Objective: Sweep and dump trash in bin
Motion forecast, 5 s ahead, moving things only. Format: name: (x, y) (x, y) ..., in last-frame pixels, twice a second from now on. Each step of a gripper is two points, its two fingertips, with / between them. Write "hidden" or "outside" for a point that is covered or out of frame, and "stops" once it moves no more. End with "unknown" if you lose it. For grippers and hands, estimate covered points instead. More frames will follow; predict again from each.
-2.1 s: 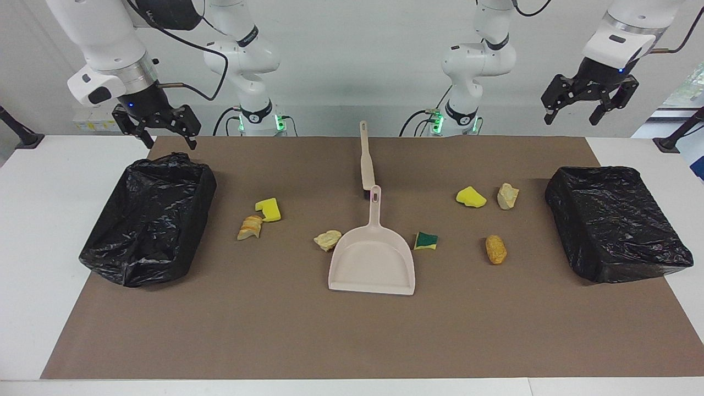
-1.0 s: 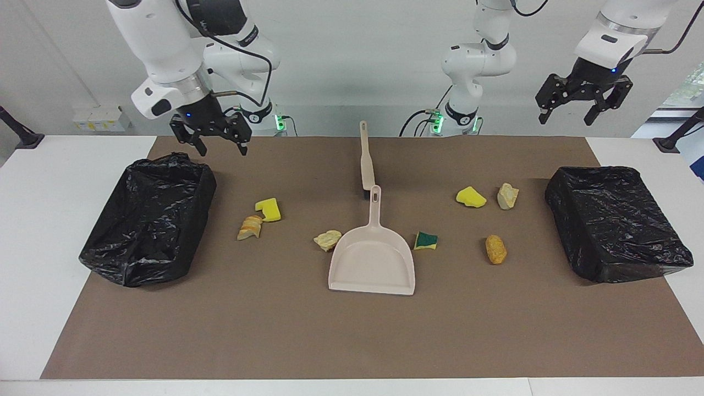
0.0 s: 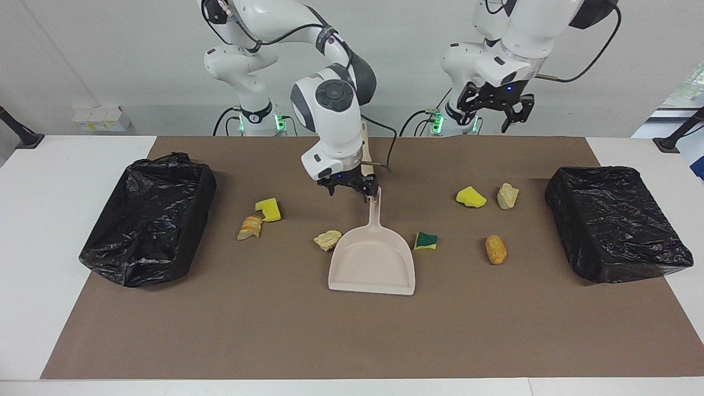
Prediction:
beige dustpan: (372, 254) (372, 254) (372, 254) (372, 254) (374, 255) (360, 256) (326, 250) (315, 239) (322, 228) (335, 217) (351, 215)
beige hand brush: (366, 163) hidden hidden hidden hidden hidden (368, 169) (401, 186) (465, 207) (538, 228) (531, 242)
robot's left gripper: (467, 122)/(504, 129) (413, 116)/(444, 124) (388, 112)/(416, 120) (363, 123)/(389, 130) (355, 136)/(379, 142) (356, 138)/(375, 143) (365, 145)/(372, 147) (392, 154)/(400, 155) (473, 181)/(482, 182) (531, 201)/(541, 202) (507, 209)/(516, 210)
robot's right gripper: (333, 194)/(364, 201) (350, 205)/(380, 211) (357, 207)/(382, 208) (363, 208)/(382, 208) (367, 210)/(376, 209) (344, 209)/(354, 207) (291, 202)/(301, 198) (270, 204)/(277, 196) (269, 200)/(275, 191) (293, 195)/(297, 187) (313, 205)/(315, 196)

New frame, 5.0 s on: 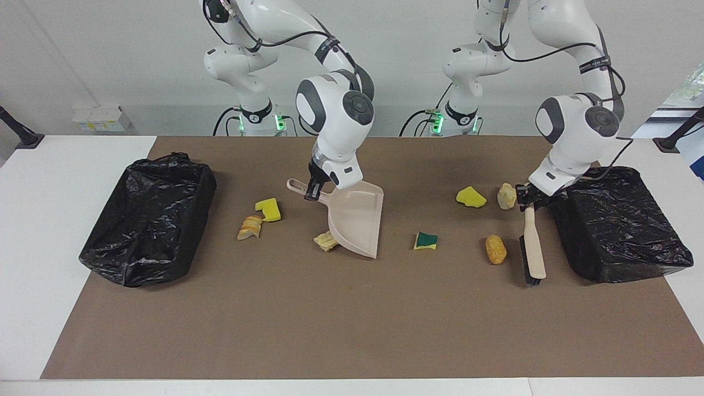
beige hand brush: (531, 242) (480, 235) (463, 225) (505, 183) (517, 170) (510, 171) (484, 187) (468, 193) (435, 211) (400, 209) (388, 202)
yellow sponge wedge: (471, 197) (471, 197) (471, 197) (471, 197) (471, 197) (468, 197) (459, 198) (448, 199) (411, 207) (362, 206) (354, 213)
pale bread chunk: (507, 196) (507, 196) (507, 196) (507, 196) (507, 196) (501, 198) (477, 207) (459, 213) (422, 228) (395, 239) (380, 237)
green and yellow sponge piece: (426, 241) (426, 241) (426, 241) (426, 241) (426, 241) (426, 241) (426, 241) (423, 242) (409, 250) (396, 262) (398, 259)
golden oval bread roll: (496, 249) (466, 243) (448, 237) (450, 236) (450, 236) (450, 236) (450, 236) (447, 238) (432, 246) (424, 256) (424, 256)
robot's left gripper: (507, 209)/(516, 210) (464, 198)/(472, 199) (468, 172)/(477, 172) (493, 150)/(501, 147) (500, 142)/(506, 139) (493, 148)/(500, 145) (460, 164)/(467, 161) (432, 178)/(439, 176) (415, 186)/(422, 184) (385, 182)/(393, 181) (368, 172)/(376, 171)

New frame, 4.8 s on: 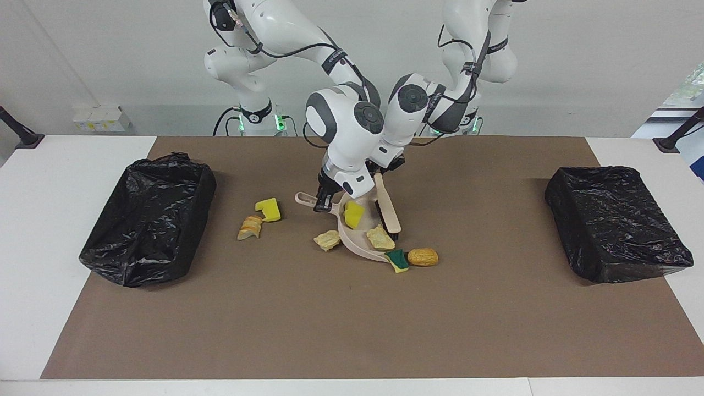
beige dustpan: (359, 222) (359, 222) (359, 221) (359, 220) (359, 219) (359, 219) (357, 219) (353, 223) (356, 212) (336, 209) (276, 213)
beige hand brush: (384, 201) (393, 202) (431, 238) (447, 261) (423, 249) (395, 223) (385, 206) (394, 206) (437, 198) (462, 200) (449, 190)
yellow sponge wedge: (354, 213) (354, 213) (354, 213) (354, 212) (354, 211) (358, 205) (359, 202) (357, 206) (357, 194) (337, 190) (280, 194)
pale bread chunk: (380, 238) (380, 237) (379, 236) (378, 236) (377, 236) (361, 223) (351, 217) (350, 222) (351, 211) (330, 208) (270, 213)
green and yellow sponge piece: (397, 260) (398, 259) (398, 259) (397, 259) (389, 259) (368, 244) (358, 237) (359, 243) (362, 231) (341, 229) (280, 234)
golden oval bread roll: (424, 256) (424, 256) (424, 256) (422, 256) (408, 248) (380, 227) (368, 219) (370, 224) (373, 211) (353, 206) (296, 211)
robot's left gripper: (369, 175)/(376, 174) (387, 177)/(395, 177) (445, 204)/(454, 205) (448, 231)/(457, 234) (431, 223)/(439, 227) (405, 194)/(412, 197) (391, 179)/(398, 182) (397, 177)/(404, 179) (431, 168)/(439, 170) (463, 168)/(472, 169) (442, 159)/(451, 160)
robot's right gripper: (317, 210)/(318, 202) (317, 210)/(318, 202) (317, 210)/(318, 202) (316, 203)/(319, 195) (316, 203)/(319, 195) (316, 203)/(319, 194) (315, 202)/(319, 194) (311, 211)/(314, 203) (310, 202)/(312, 193) (271, 200)/(274, 191) (202, 207)/(206, 198)

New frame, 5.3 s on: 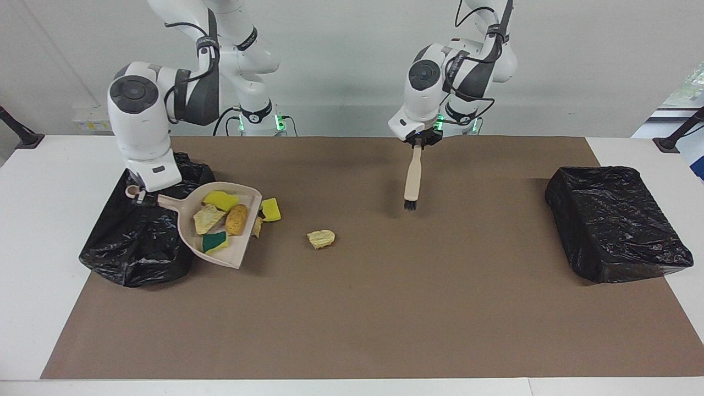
beige dustpan: (212, 220) (155, 204) (128, 189) (124, 182) (123, 168) (180, 182) (243, 201) (287, 216) (321, 225) (364, 233) (396, 238)
beige hand brush: (414, 175) (395, 154) (389, 148) (386, 147) (385, 146) (385, 146) (385, 146) (385, 146) (385, 146) hidden hidden
yellow sponge wedge: (220, 200) (169, 184) (161, 176) (179, 184) stops
pale bread chunk: (208, 219) (152, 202) (143, 197) (162, 210) stops
green and yellow sponge piece: (216, 242) (157, 226) (143, 220) (156, 232) stops
golden oval bread roll: (236, 220) (182, 205) (167, 201) (179, 212) stops
robot's left gripper: (412, 147)/(420, 147) (388, 125)/(395, 125) (381, 124)/(388, 125) (379, 123)/(386, 123) (378, 125)/(385, 125) (372, 126)/(391, 127) (385, 141)/(411, 142) (453, 156)/(485, 159) (510, 125)/(547, 129) (530, 133)/(570, 136) (535, 134)/(576, 137)
robot's right gripper: (152, 206)/(158, 196) (83, 185)/(90, 175) (62, 159)/(69, 149) (62, 149)/(70, 140) (63, 134)/(71, 125) (125, 149)/(133, 141) (198, 161)/(208, 156) (269, 170)/(279, 167) (324, 178)/(334, 178) (372, 189)/(382, 190) (389, 191)/(399, 191)

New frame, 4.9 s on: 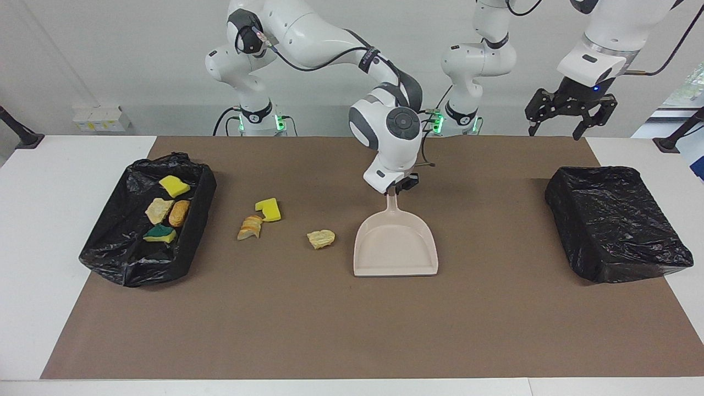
beige hand brush: hidden hidden hidden (385, 146) (385, 146) (385, 146) (385, 146) (380, 147) (360, 151) (322, 156) (284, 178)
robot's left gripper: (534, 133)/(575, 136) (534, 136)/(575, 139) (534, 134)/(575, 138) (535, 133)/(576, 136) (535, 132)/(576, 135) (534, 127)/(575, 131) (463, 149)/(500, 154) (404, 181)/(435, 184) (380, 190)/(407, 193) (391, 196)/(401, 197) (412, 192)/(421, 195)
robot's right gripper: (386, 193)/(396, 193) (388, 190)/(404, 189) (379, 169)/(408, 167) (378, 142)/(405, 142) (372, 124)/(396, 127) (371, 120)/(395, 122) (372, 125)/(394, 127) (379, 126)/(386, 127) (360, 128)/(366, 129) (322, 127)/(330, 128) (283, 150)/(291, 151)

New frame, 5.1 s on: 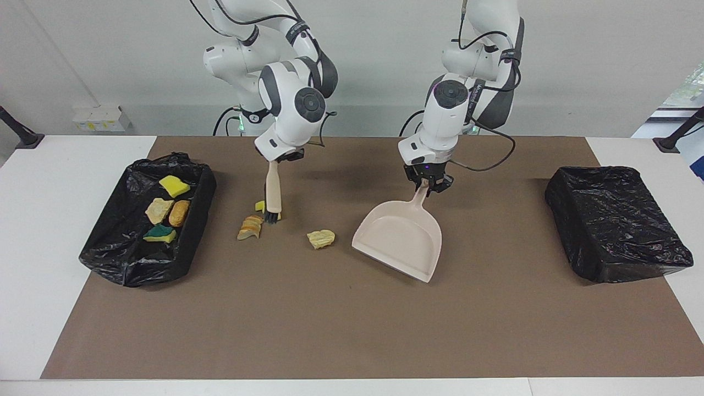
beige dustpan: (400, 234) (390, 226) (380, 220) (380, 218) (380, 217) (380, 217) (381, 217) (383, 219) (390, 219) (416, 215) (454, 211)
beige hand brush: (273, 187) (237, 208) (251, 209) (280, 206) (312, 204) (347, 200) (359, 191) (321, 192) (291, 203) (279, 203) (267, 199)
notched yellow sponge piece: (268, 209) (268, 209) (268, 209) (297, 211) (330, 211) (368, 206) (384, 201) (383, 204) (390, 205) (415, 201) (452, 195)
striped croissant piece: (251, 227) (251, 227) (257, 224) (285, 224) (319, 224) (361, 221) (379, 216) (376, 222) (382, 223) (406, 218) (444, 212)
flat pale bread piece: (321, 239) (321, 239) (321, 239) (321, 239) (328, 240) (353, 245) (360, 242) (360, 245) (365, 244) (392, 239) (436, 233)
robot's left gripper: (418, 191)/(427, 195) (426, 196)/(432, 203) (422, 201)/(425, 209) (422, 199)/(424, 207) (422, 199)/(424, 207) (422, 199)/(425, 207) (424, 200)/(427, 208) (425, 201)/(428, 209) (433, 207)/(436, 215) (455, 200)/(458, 208) (503, 197)/(508, 205)
robot's right gripper: (268, 160)/(276, 161) (231, 182)/(239, 183) (251, 178)/(259, 180) (286, 179)/(293, 181) (316, 181)/(323, 182) (345, 179)/(353, 178) (351, 169)/(359, 166) (310, 165)/(318, 163) (276, 179)/(284, 178) (267, 177)/(275, 175) (263, 174)/(272, 173)

